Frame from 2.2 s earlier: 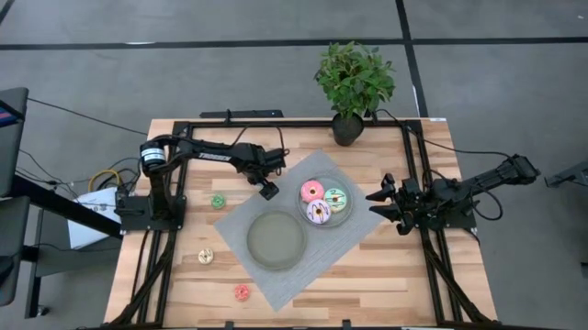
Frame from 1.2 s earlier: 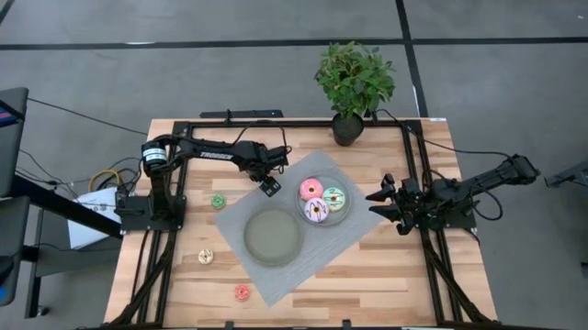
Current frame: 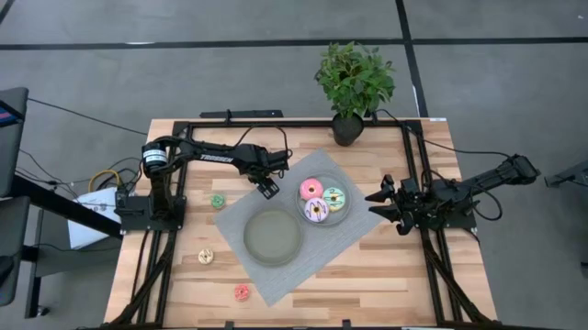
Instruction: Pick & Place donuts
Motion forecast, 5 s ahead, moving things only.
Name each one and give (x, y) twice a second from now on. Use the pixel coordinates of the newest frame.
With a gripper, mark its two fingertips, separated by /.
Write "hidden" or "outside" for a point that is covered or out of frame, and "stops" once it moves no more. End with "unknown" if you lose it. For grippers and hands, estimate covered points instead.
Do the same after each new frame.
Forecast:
robot's left gripper: (258, 176)/(264, 184) (258, 175)/(264, 183) (257, 179)/(263, 187) (266, 195)/(272, 204) (273, 214)/(279, 223) (276, 212)/(284, 222) (273, 211)/(283, 223) (223, 186)/(233, 198) (208, 197)/(219, 207) (211, 195)/(223, 204) (214, 194)/(226, 202)

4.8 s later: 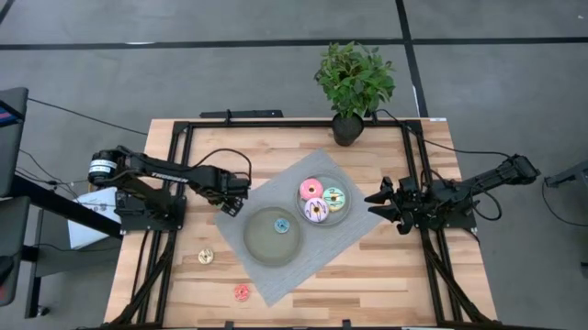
small green donut: (218, 201) (218, 201) (218, 201) (218, 201) (218, 201) hidden hidden hidden hidden (267, 226) (267, 226)
robot's left gripper: (215, 195)/(226, 204) (213, 192)/(225, 201) (213, 196)/(225, 203) (215, 195)/(225, 201) (217, 196)/(224, 200) (234, 197)/(241, 201) (264, 219)/(271, 224) (267, 217)/(274, 223) (268, 219)/(275, 225) (268, 215)/(279, 224) (224, 210)/(236, 222)

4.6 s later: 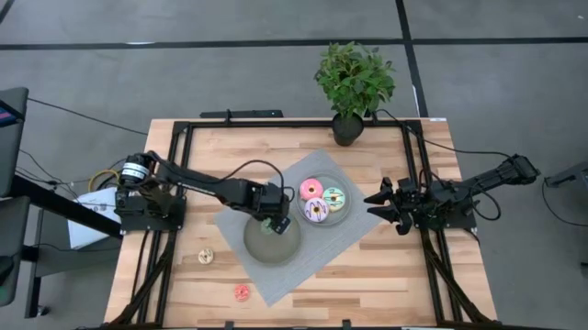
robot's left gripper: (268, 211)/(280, 220) (215, 216)/(229, 227) (187, 248)/(203, 255) (191, 255)/(207, 262) (197, 254)/(212, 260) (201, 250)/(216, 257) (200, 253)/(215, 259) (202, 251)/(216, 257) (202, 251)/(216, 256) (211, 243)/(224, 249) (241, 236)/(252, 245)

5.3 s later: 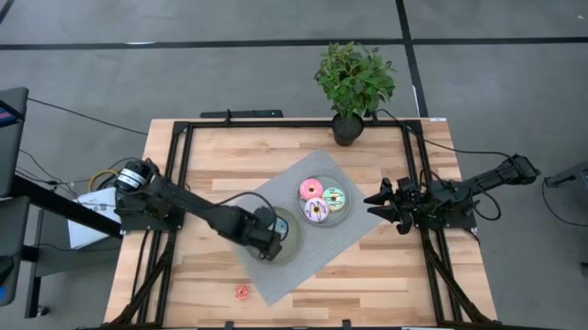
robot's left gripper: (262, 231)/(271, 241) (255, 235)/(265, 244) (254, 237)/(264, 247) (254, 236)/(264, 246) (254, 234)/(264, 245) (258, 226)/(270, 239) (242, 243)/(256, 257) (231, 256)/(245, 271) (228, 268)/(244, 282) (240, 282)/(258, 290) (232, 284)/(252, 290)

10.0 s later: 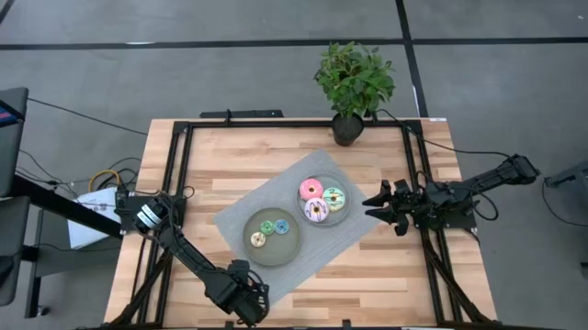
robot's left gripper: (233, 290)/(249, 293) (233, 289)/(248, 291) (266, 264)/(280, 270) (276, 236)/(289, 243) (272, 241)/(285, 248) (270, 240)/(283, 247) (269, 239)/(284, 248) (255, 217)/(273, 227) (243, 200)/(262, 210) (247, 178)/(261, 189) (222, 155)/(230, 166)
robot's right gripper: (365, 212)/(362, 204) (365, 212)/(362, 204) (365, 212)/(362, 204) (365, 212)/(362, 204) (365, 212)/(362, 204) (365, 212)/(362, 204) (365, 212)/(362, 204) (367, 212)/(364, 204) (379, 226)/(372, 218) (382, 224)/(376, 216) (381, 223)/(375, 214)

